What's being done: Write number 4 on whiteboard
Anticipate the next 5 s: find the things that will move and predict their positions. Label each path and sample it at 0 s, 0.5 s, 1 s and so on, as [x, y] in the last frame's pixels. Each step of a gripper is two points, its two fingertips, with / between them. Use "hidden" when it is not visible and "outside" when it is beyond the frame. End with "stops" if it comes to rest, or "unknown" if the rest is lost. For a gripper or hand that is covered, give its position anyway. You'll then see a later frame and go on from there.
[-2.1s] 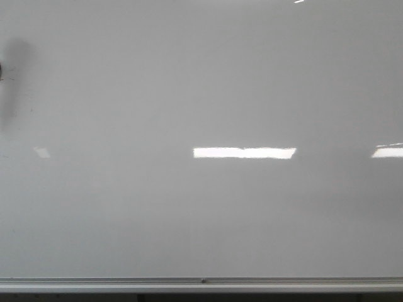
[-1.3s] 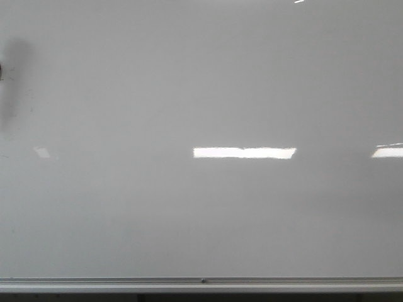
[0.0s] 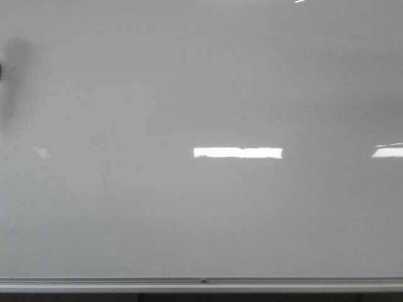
white and black marker with taped magnet: [1, 72] [1, 72] [1, 72] [1, 72] [1, 72] hidden hidden hidden hidden [61, 27] [150, 90]
robot's left gripper: outside outside outside outside outside outside/[7, 97] outside/[3, 104] outside outside [26, 82]/[25, 85] [112, 142]/[108, 150]

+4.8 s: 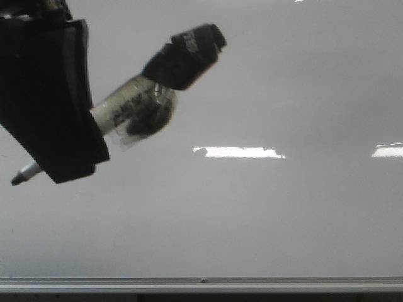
white and black marker with taped magnet: [127, 103] [195, 65] [192, 64] [199, 62] [222, 62] [260, 61] [348, 50] [394, 18] [393, 21] [384, 7] [384, 42]
robot's left gripper: [80, 151]/[76, 159] [140, 115]/[138, 123] [139, 114]/[137, 122] [147, 110]/[145, 118] [147, 112]/[145, 120] [68, 23]/[67, 36] outside outside stops
robot's right gripper: outside outside/[402, 50] [287, 36]/[278, 26] [255, 39]/[251, 34] [257, 40]/[254, 38] [330, 21]/[327, 23] outside outside outside [396, 1]/outside [362, 69]/[376, 68]

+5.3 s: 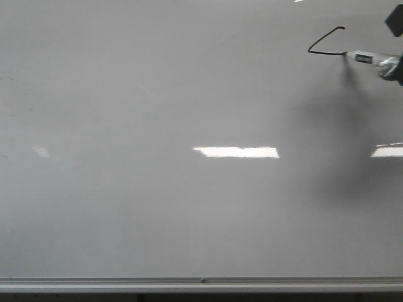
white and black marker with taped magnet: [383, 61] [384, 26] [378, 39] [378, 78] hidden [372, 14] [377, 17] [384, 21] [385, 22] [256, 28] [167, 31]
robot's left gripper: outside outside outside outside outside outside outside [320, 17]/[337, 28] [326, 19]/[331, 23] [264, 40]/[266, 46] outside
robot's right gripper: [400, 78]/outside [395, 40]/outside [387, 53]/[401, 53] [391, 110]/outside outside outside outside outside outside outside outside

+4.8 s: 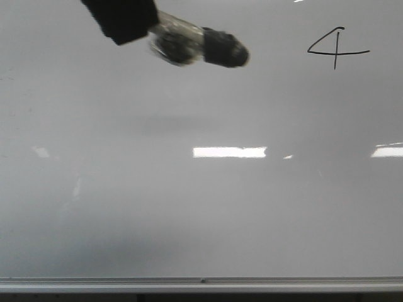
white and black marker with taped magnet: [167, 31] hidden hidden [1, 20] [2, 45] [2, 75] [3, 82] stops
robot's left gripper: [125, 21]/[128, 26] outside outside outside outside/[10, 79] outside/[11, 75] outside outside stops

